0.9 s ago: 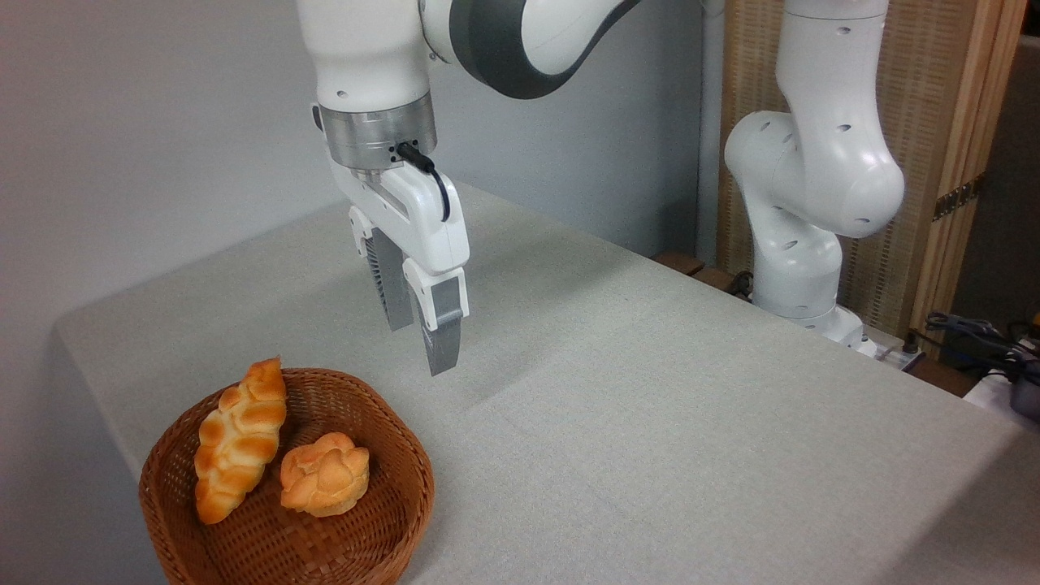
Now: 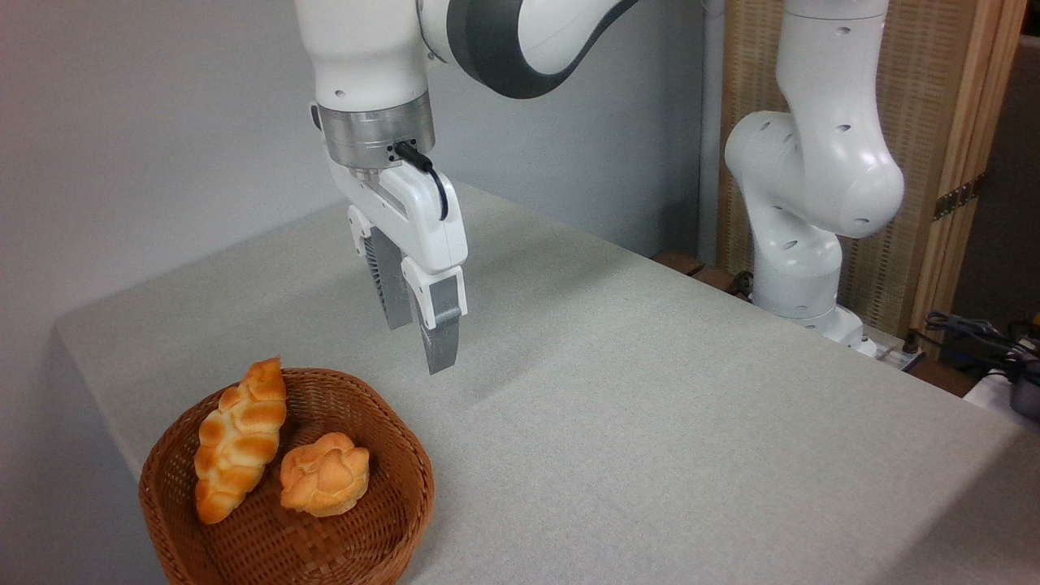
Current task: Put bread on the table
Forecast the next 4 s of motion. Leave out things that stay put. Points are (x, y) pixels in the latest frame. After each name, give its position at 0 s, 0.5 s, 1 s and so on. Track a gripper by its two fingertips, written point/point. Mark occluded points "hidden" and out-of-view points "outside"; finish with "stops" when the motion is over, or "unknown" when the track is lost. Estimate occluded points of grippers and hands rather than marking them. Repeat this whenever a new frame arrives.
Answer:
round bread roll: (325, 474) (325, 474) (322, 472) (316, 469) (312, 463) (338, 431) (411, 359) (450, 380) (473, 393)
robot gripper: (400, 325)/(442, 369) (356, 373)/(393, 421) (324, 409)/(357, 457) (302, 439)/(329, 482) (295, 442)/(318, 477) (322, 413)/(342, 440) (392, 343)/(414, 367) (420, 353)/(454, 382) (437, 359)/(478, 392)

